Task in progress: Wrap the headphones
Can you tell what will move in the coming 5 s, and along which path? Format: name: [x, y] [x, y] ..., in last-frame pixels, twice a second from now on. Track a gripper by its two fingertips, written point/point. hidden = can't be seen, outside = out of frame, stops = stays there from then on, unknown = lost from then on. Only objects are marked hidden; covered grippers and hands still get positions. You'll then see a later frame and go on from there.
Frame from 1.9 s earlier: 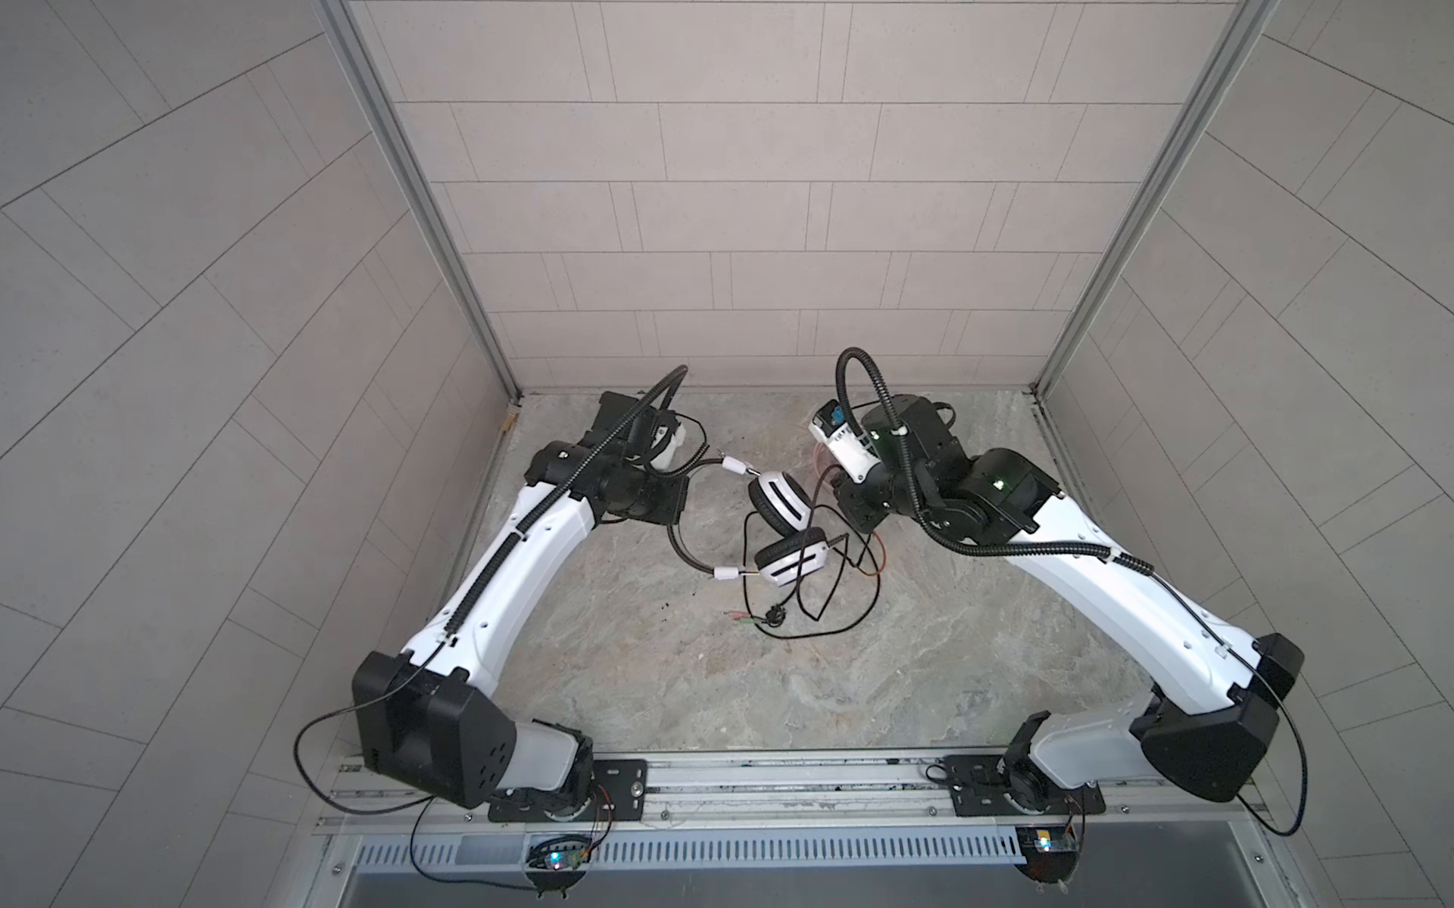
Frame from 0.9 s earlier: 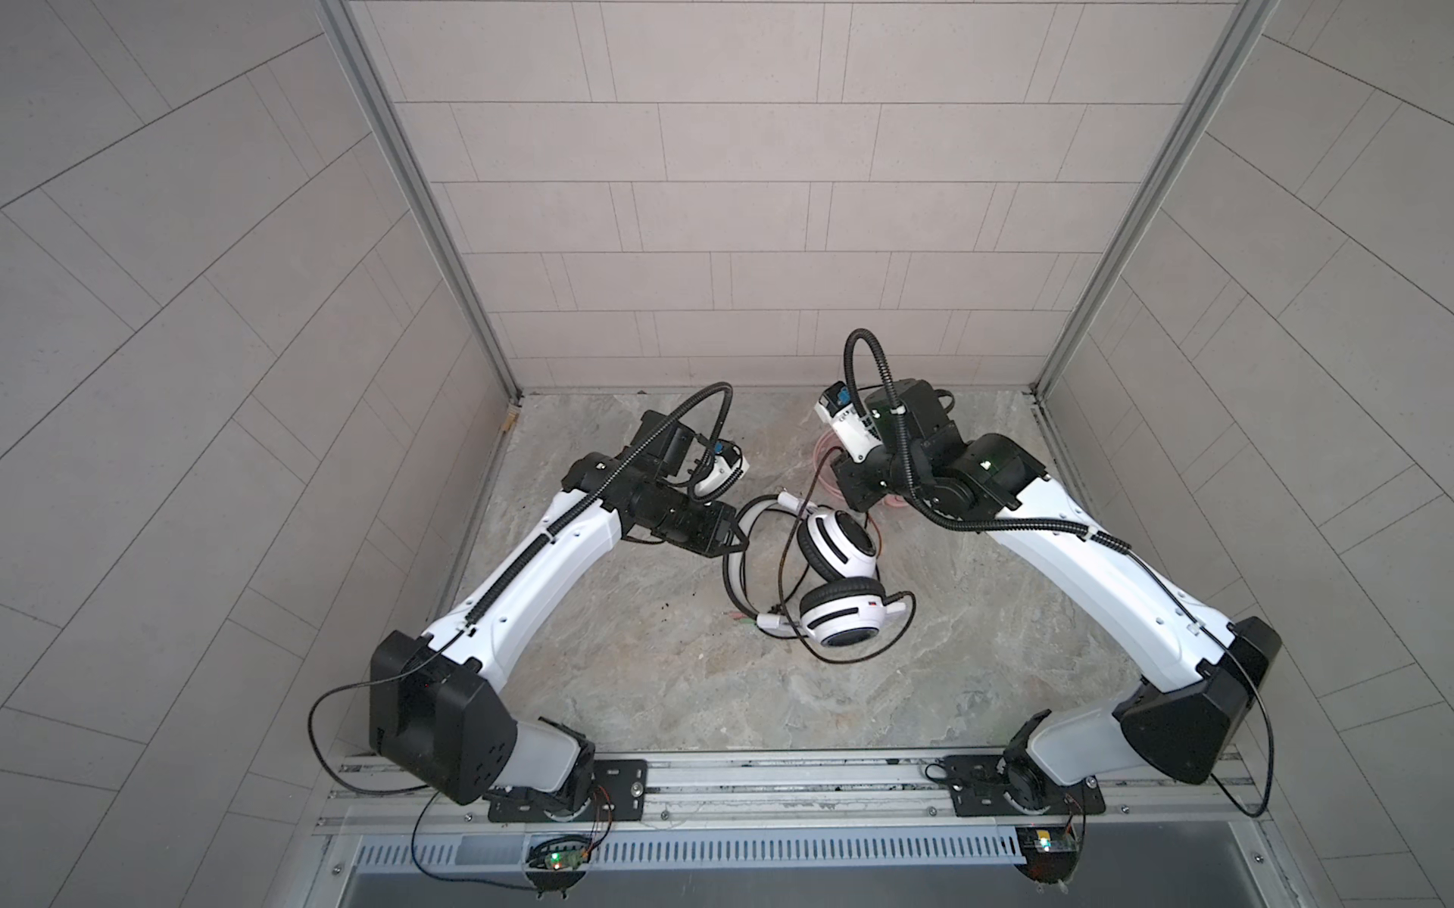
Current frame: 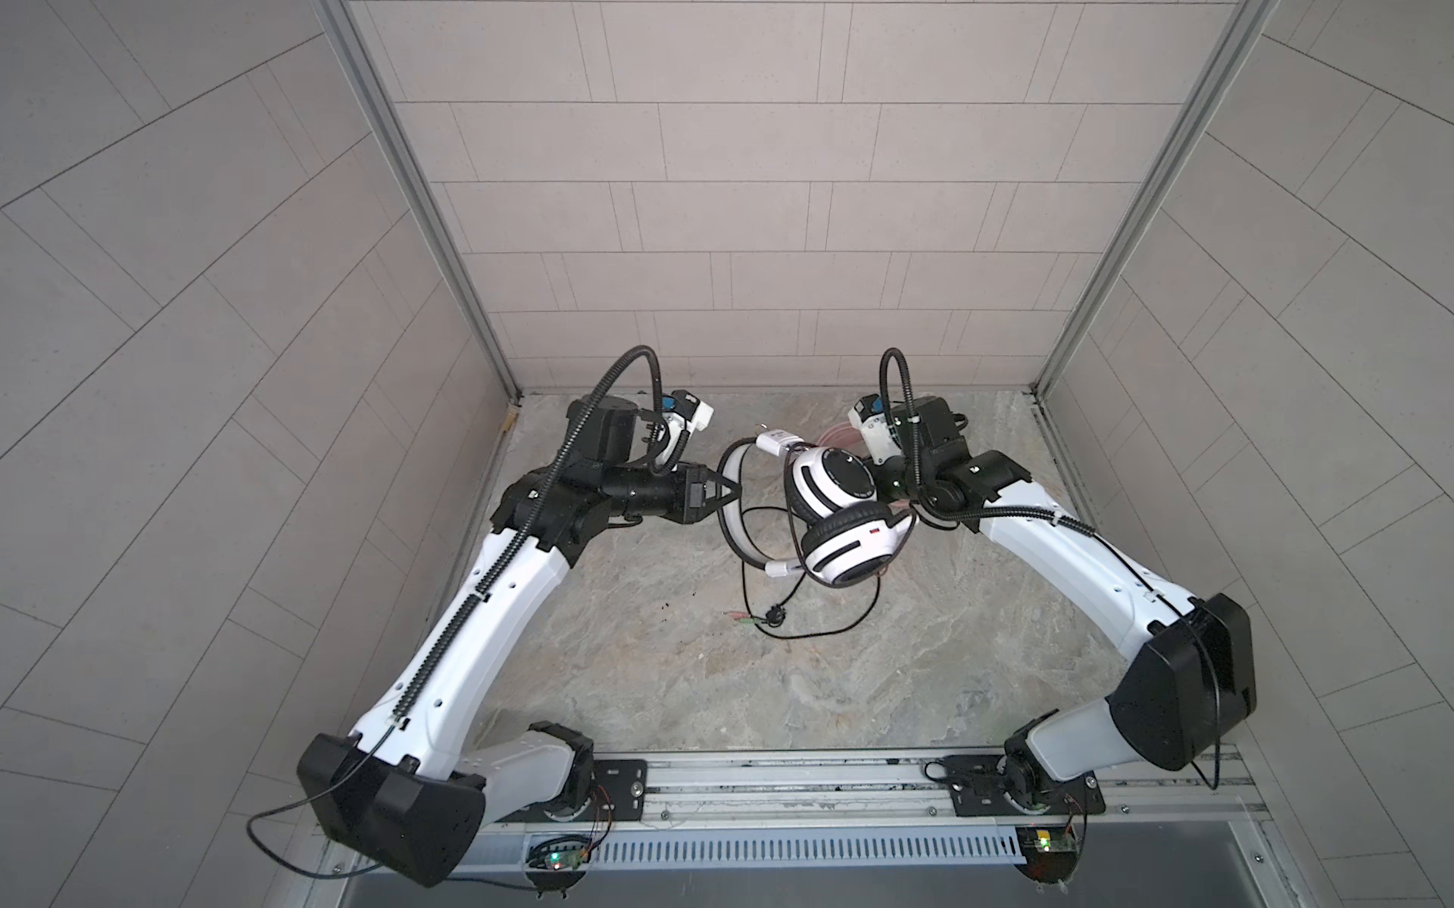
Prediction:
white and black headphones: [818, 511] [801, 480] [774, 417] [755, 367] [700, 313] [627, 302] [682, 381] [759, 469] [804, 531] [810, 556] [779, 555]
left gripper: [741, 486]/[734, 495] [735, 457]/[730, 466] [713, 408]/[709, 417] [699, 377]/[697, 386] [652, 343]/[652, 352] [563, 365]/[570, 375] [620, 395]/[625, 404] [694, 452]/[691, 461] [737, 493]/[730, 502] [743, 503]/[735, 514] [718, 502]/[706, 514]
right gripper: [859, 470]/[863, 474] [851, 477]/[854, 484] [833, 494]/[835, 501] [802, 499]/[804, 506] [788, 533]/[791, 540] [788, 558]/[791, 565] [786, 554]/[791, 561] [820, 502]/[825, 507] [828, 473]/[832, 478] [854, 458]/[858, 462] [857, 454]/[862, 459]

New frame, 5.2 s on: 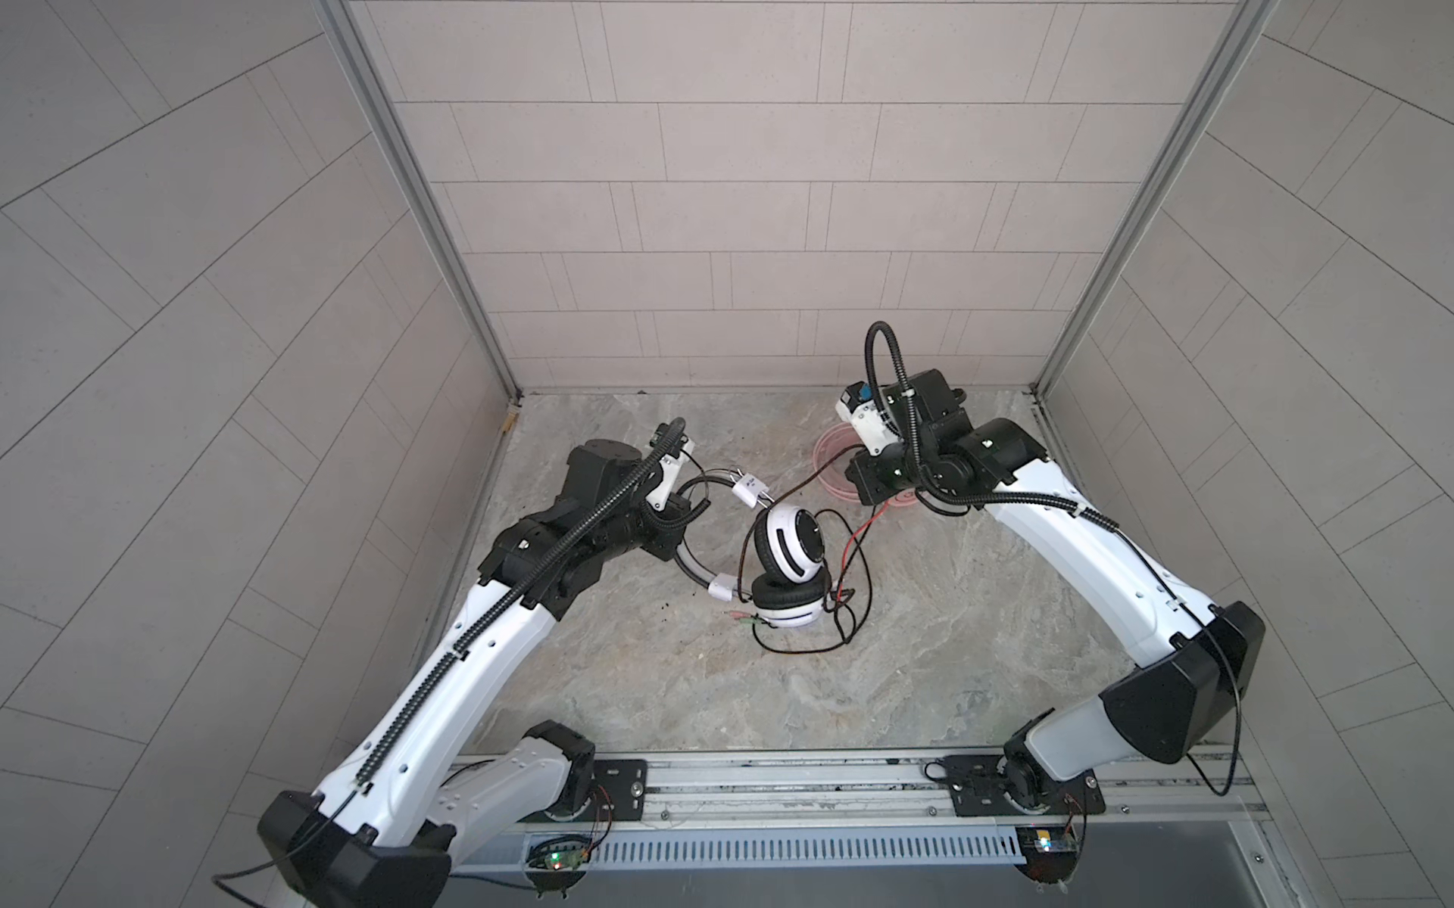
white and black headphones: [763, 552] [754, 570] [772, 590] [797, 535] [781, 470] [693, 361] [633, 357] [649, 413] [679, 439] [651, 407] [642, 381]
left gripper: [704, 502]/[691, 513] [704, 520]/[688, 531] [702, 533]/[693, 543] [731, 493]/[725, 502] [719, 445]/[715, 454] [645, 377]/[645, 386] [573, 407]/[579, 416] [585, 441]/[590, 450] [606, 451]/[609, 460] [580, 435]/[585, 444] [570, 417]/[576, 426]
right gripper: [854, 454]/[859, 459] [857, 456]/[861, 461] [836, 463]/[841, 468] [828, 486]/[831, 492] [809, 510]/[811, 517] [775, 543]/[777, 549] [790, 560]/[792, 566] [800, 553]/[804, 558] [815, 536]/[820, 542] [824, 538]/[828, 543] [839, 528]/[843, 533]

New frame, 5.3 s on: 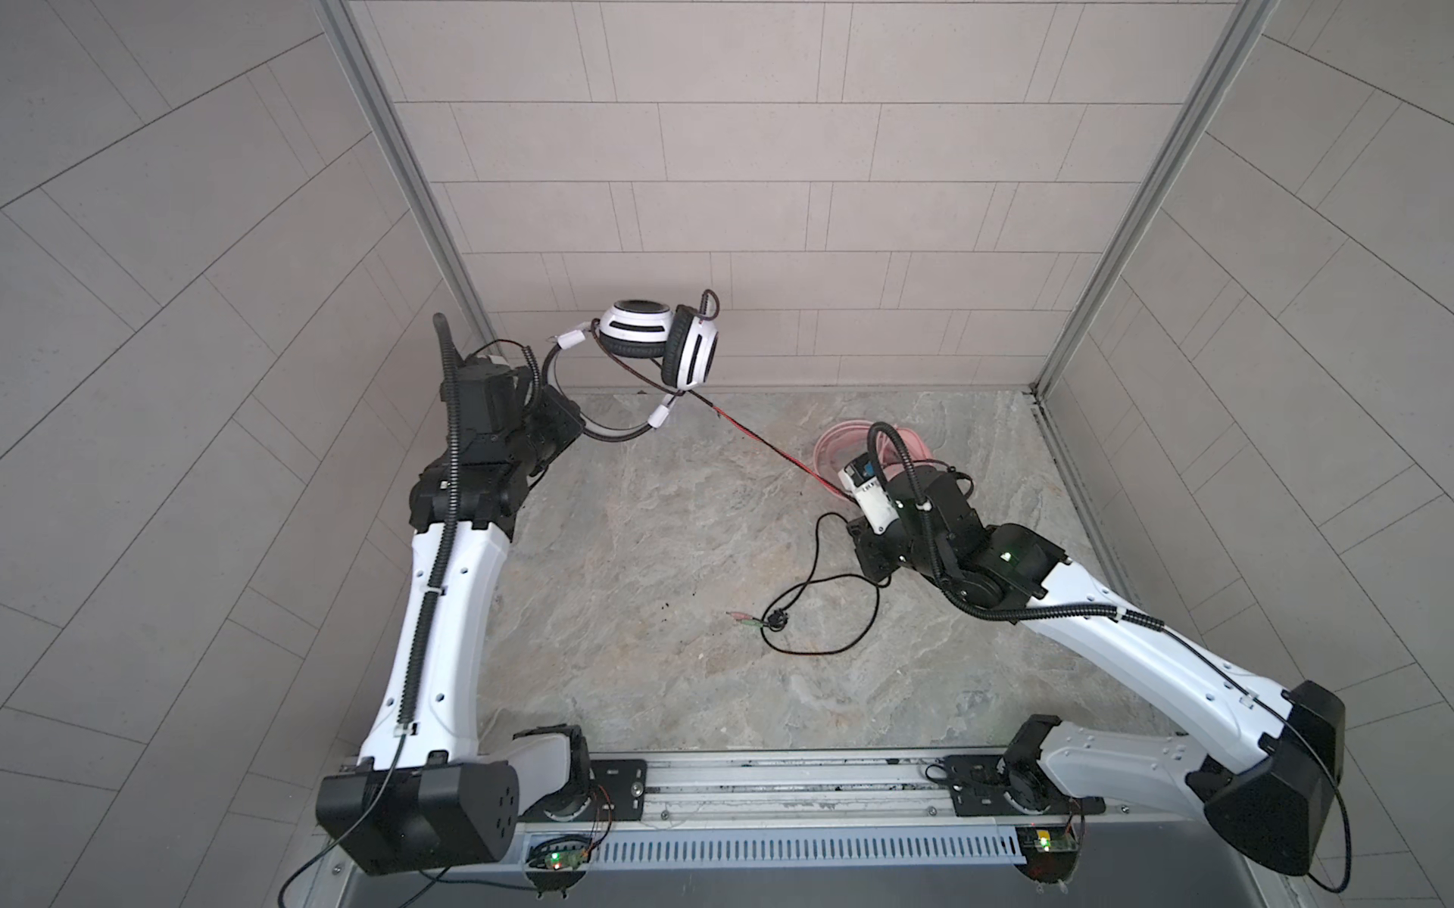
white and black headphones: [636, 365] [672, 411] [731, 492] [779, 570] [800, 569] [795, 492] [747, 378] [694, 363] [664, 393] [723, 472] [778, 556]
left gripper: [563, 406]/[570, 415] [600, 429]/[604, 439] [657, 478]/[653, 487] [706, 529]/[698, 537] [726, 520]/[718, 528] [722, 457]/[717, 466] [686, 384]/[683, 393] [633, 389]/[634, 398] [598, 422]/[602, 431] [654, 464]/[653, 473] [707, 508]/[701, 518]
right gripper: [847, 522]/[852, 527] [815, 531]/[820, 535] [836, 485]/[840, 490] [836, 466]/[841, 470] [822, 485]/[827, 490] [812, 497]/[816, 503] [785, 501]/[787, 508] [780, 519]/[782, 526] [782, 537]/[784, 544] [778, 498]/[782, 504] [785, 483]/[789, 487]

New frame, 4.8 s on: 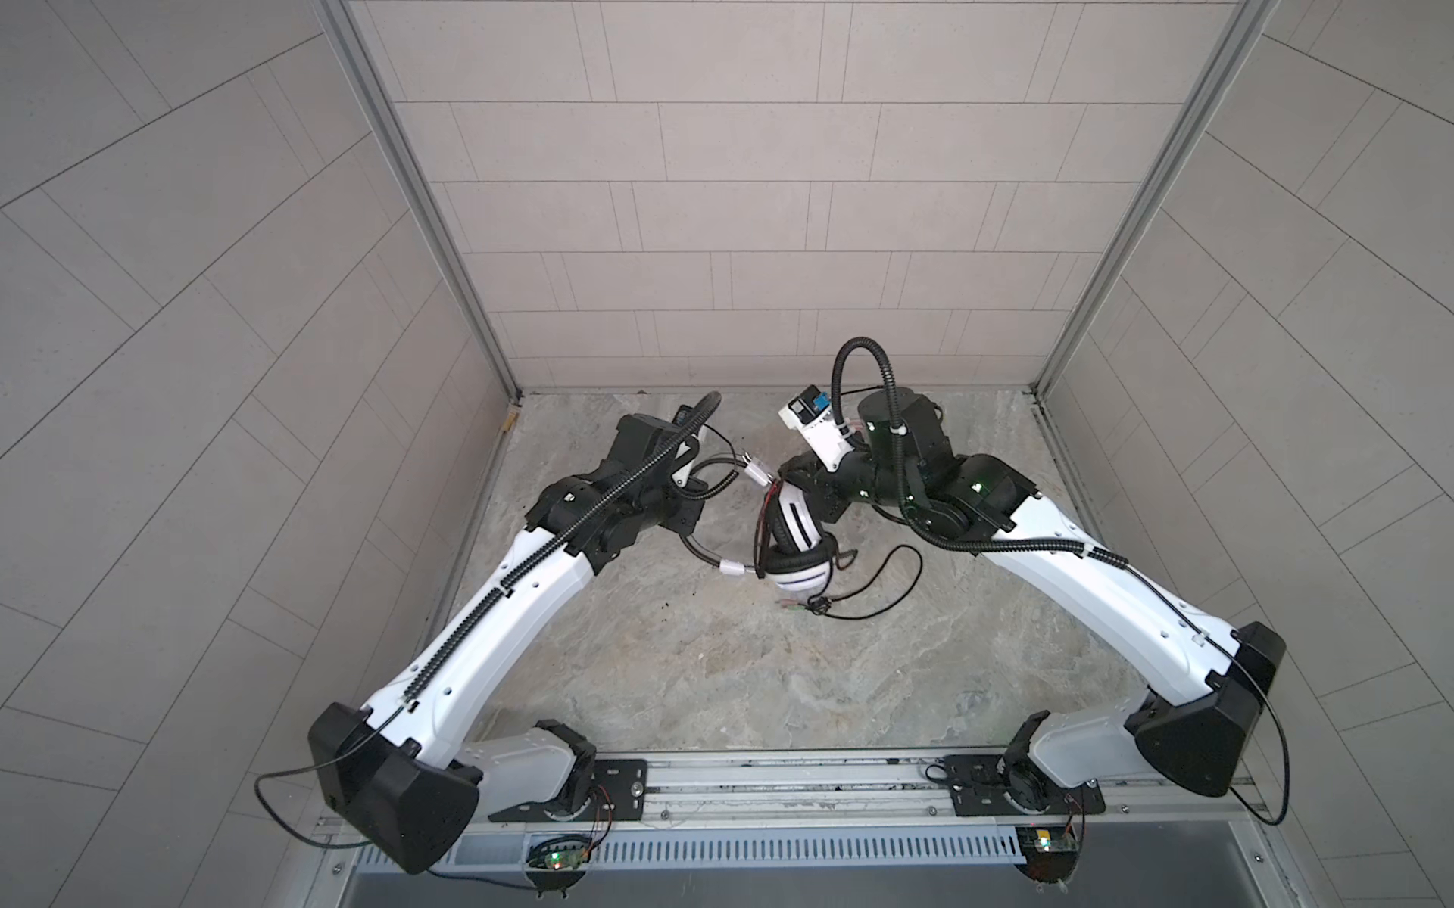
white and black headphones: [766, 529] [788, 568] [794, 548] [801, 507] [797, 454] [772, 446] [741, 461] [727, 456] stops
left gripper: [695, 495]/[688, 504] [718, 511]/[711, 520] [725, 489]/[718, 498] [730, 454]/[724, 463] [722, 414]/[717, 423] [693, 412]/[688, 421] [659, 431]/[654, 440] [645, 427]/[641, 436] stops
right gripper: [779, 468]/[784, 472] [792, 491]/[796, 496] [802, 486]/[805, 492] [819, 487]/[821, 494] [837, 493]/[840, 500] [844, 487]/[847, 495] [847, 468]/[850, 477] [847, 508]/[857, 520] [818, 515]/[806, 535] [798, 511]/[788, 527] [801, 506]/[799, 512]

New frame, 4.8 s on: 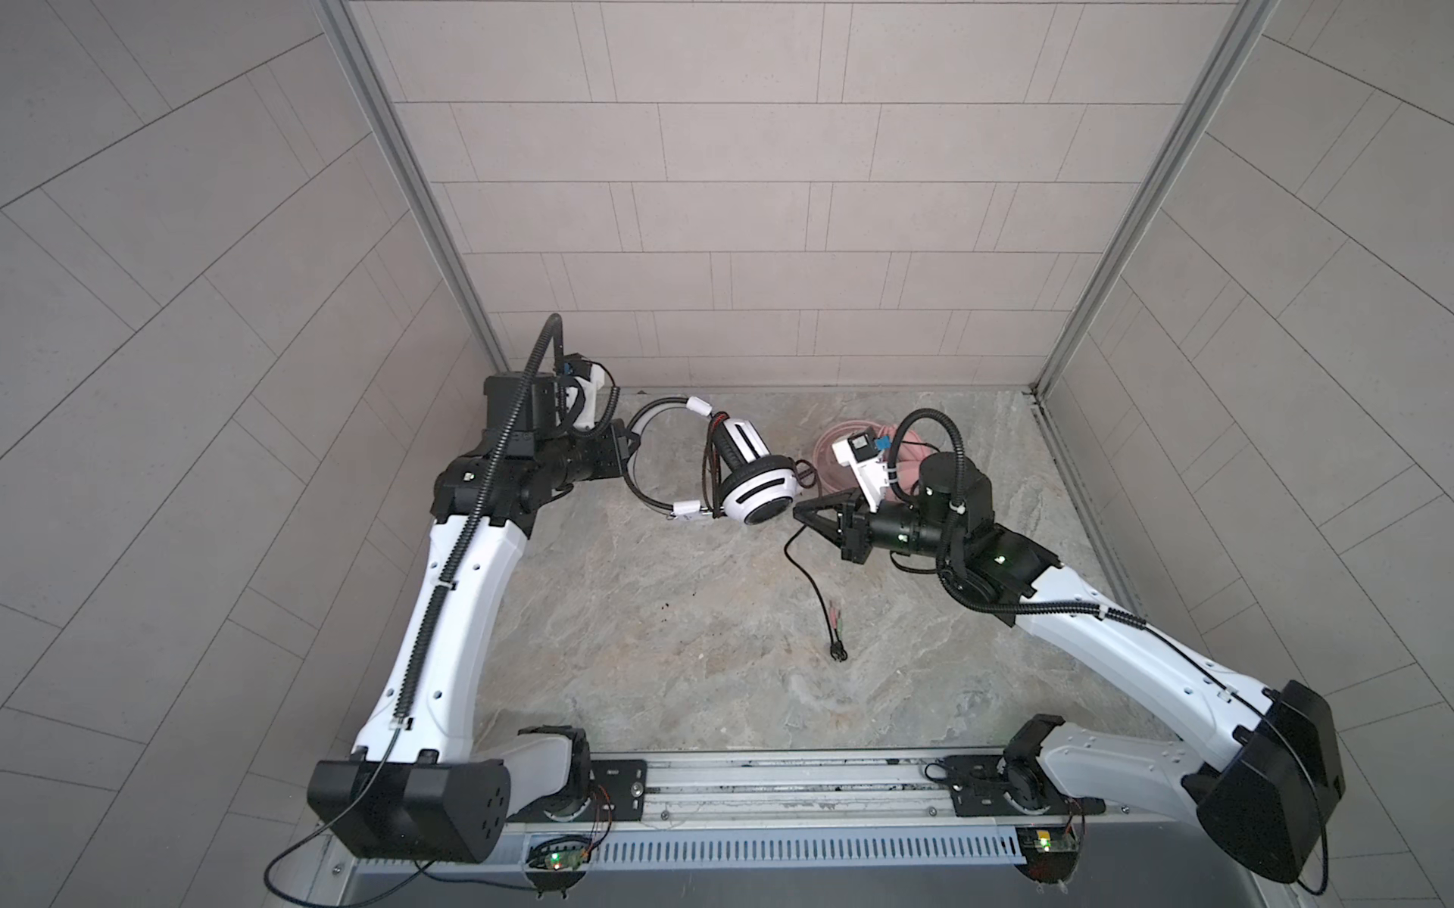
white and black headphones: [718, 463] [716, 441] [666, 408] [653, 424] [741, 522] [763, 589] [785, 555] [811, 477] [797, 409] [742, 361] [662, 357]
left gripper: [638, 436]/[634, 445] [633, 429]/[630, 438] [596, 423]/[598, 432] [601, 438]/[605, 447] [682, 499]/[678, 508] [707, 533]/[697, 543] [717, 496]/[708, 505] [731, 429]/[725, 438] [715, 376]/[711, 385] [657, 359]/[657, 368] [595, 391]/[601, 400]
right gripper: [795, 506]/[793, 513] [812, 505]/[810, 511] [798, 555]/[796, 562] [805, 551]/[803, 558] [856, 441]/[855, 447] [865, 415]/[865, 421] [851, 451]/[851, 458] [830, 489]/[830, 496] [796, 511]/[795, 517] [772, 533]/[771, 540] [795, 546]/[795, 553]

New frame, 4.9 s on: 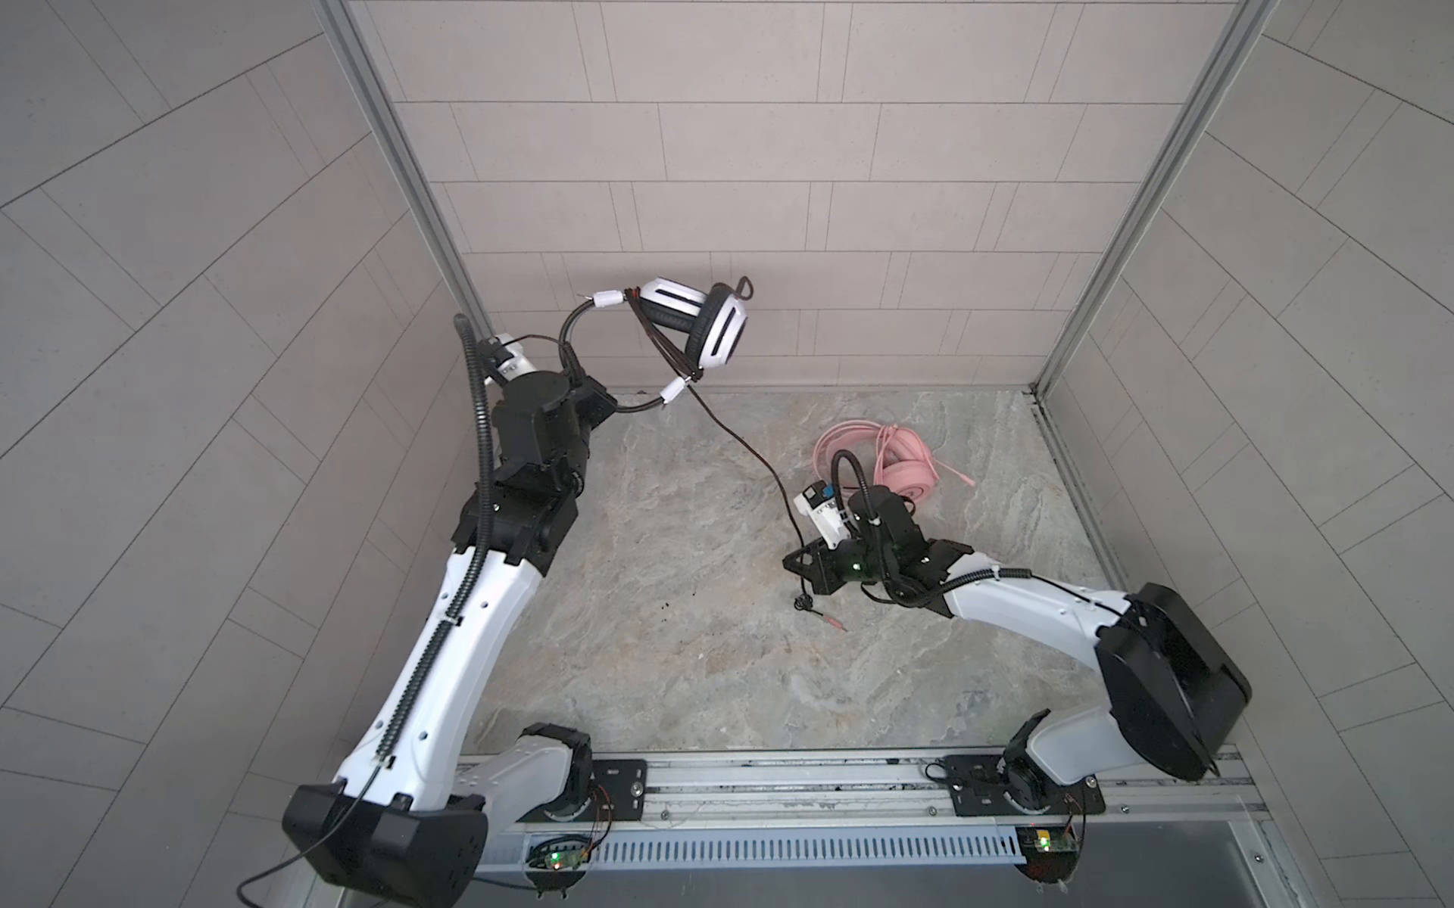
white and black headphones: [659, 343] [670, 398] [754, 510] [791, 568] [797, 512] [786, 444] [764, 417] [760, 421] [771, 428] stops
left gripper: [588, 384]/[595, 393] [611, 412]/[616, 421] [696, 483]/[691, 492] [727, 510]/[718, 519] [720, 472]/[714, 481] [705, 427]/[702, 436] [684, 417]/[685, 427] [682, 427]/[685, 438] [690, 426]/[692, 437] stops
right gripper: [784, 558]/[784, 565] [824, 511]/[824, 518] [833, 445]/[833, 452] [836, 453]/[836, 460] [842, 474]/[842, 480] [818, 478]/[818, 485] [797, 475]/[797, 482] [791, 469]/[789, 476] [810, 503]/[801, 512] [823, 532]/[804, 545] [820, 504]/[795, 520]

